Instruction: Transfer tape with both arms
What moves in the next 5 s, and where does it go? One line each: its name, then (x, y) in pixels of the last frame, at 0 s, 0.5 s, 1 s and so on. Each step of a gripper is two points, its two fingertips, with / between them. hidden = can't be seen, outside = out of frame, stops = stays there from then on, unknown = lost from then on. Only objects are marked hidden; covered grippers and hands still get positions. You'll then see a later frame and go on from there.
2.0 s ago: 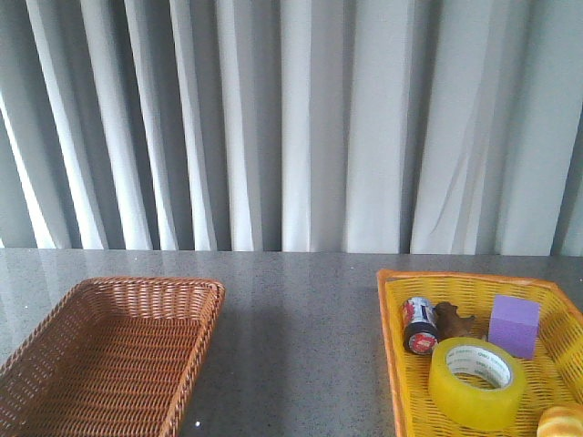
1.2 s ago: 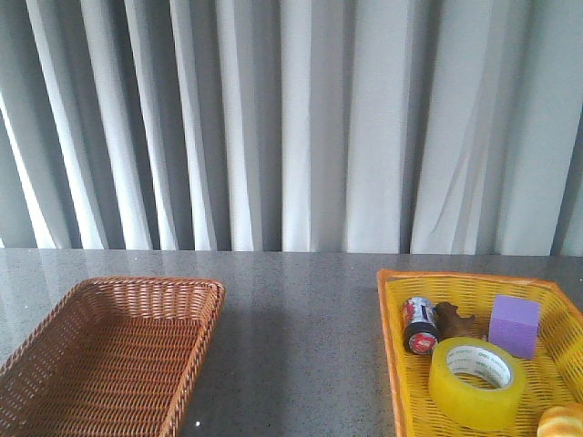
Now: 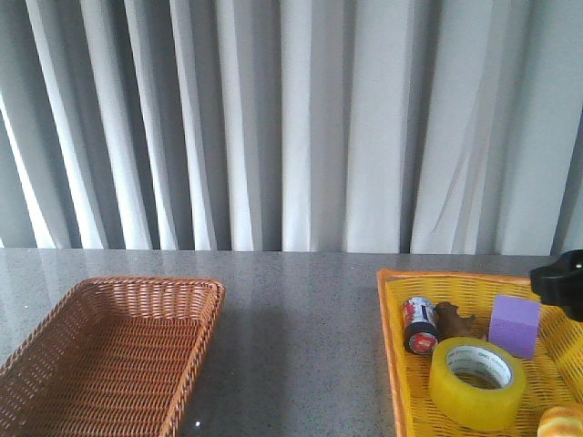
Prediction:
yellow tape roll: (476, 383) (476, 383) (480, 376) (483, 368) (359, 334) (288, 361) (288, 395) stops
right gripper: (532, 276)/(542, 300) (472, 322)/(489, 355) (474, 326)/(498, 358) (476, 330)/(507, 360) (369, 309)/(392, 329) (300, 345)/(322, 356) (293, 377)/(320, 387) (318, 296)/(346, 319) (362, 172)/(384, 213) outside outside

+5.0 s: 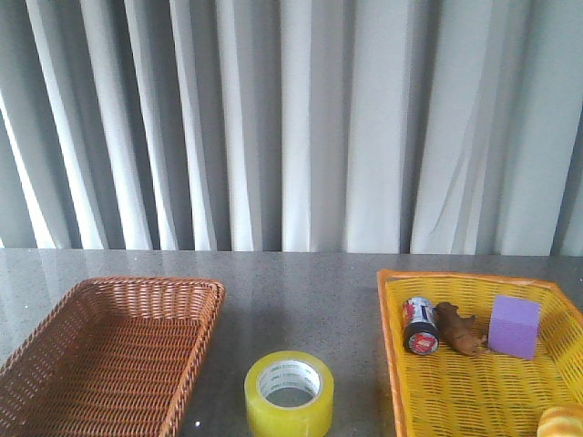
yellow tape roll: (289, 396) (289, 396) (289, 396) (289, 396) (289, 396) (289, 396) (287, 394) (245, 336) (142, 276) (114, 362) (118, 366)
left gripper: outside outside (25, 366)/(23, 384) (161, 297)/(155, 313) (273, 338)/(265, 347) (279, 342)/(271, 352) (287, 387)/(275, 397) (244, 319)/(233, 329) (146, 251)/(132, 266) (124, 330)/(103, 353) (128, 335)/(106, 359)

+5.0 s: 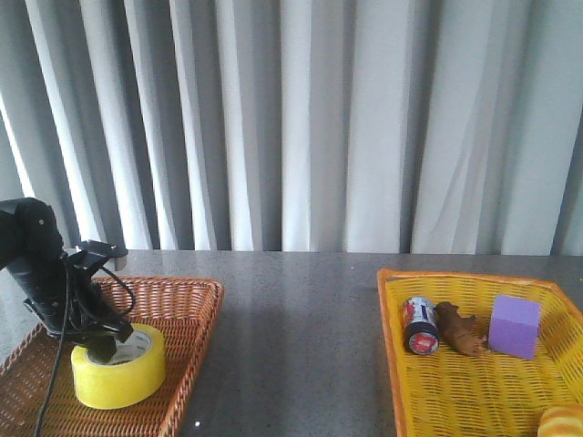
left gripper: (128, 335)/(106, 359) (126, 303)/(110, 331) (119, 267)/(106, 294) outside outside outside outside outside outside outside outside

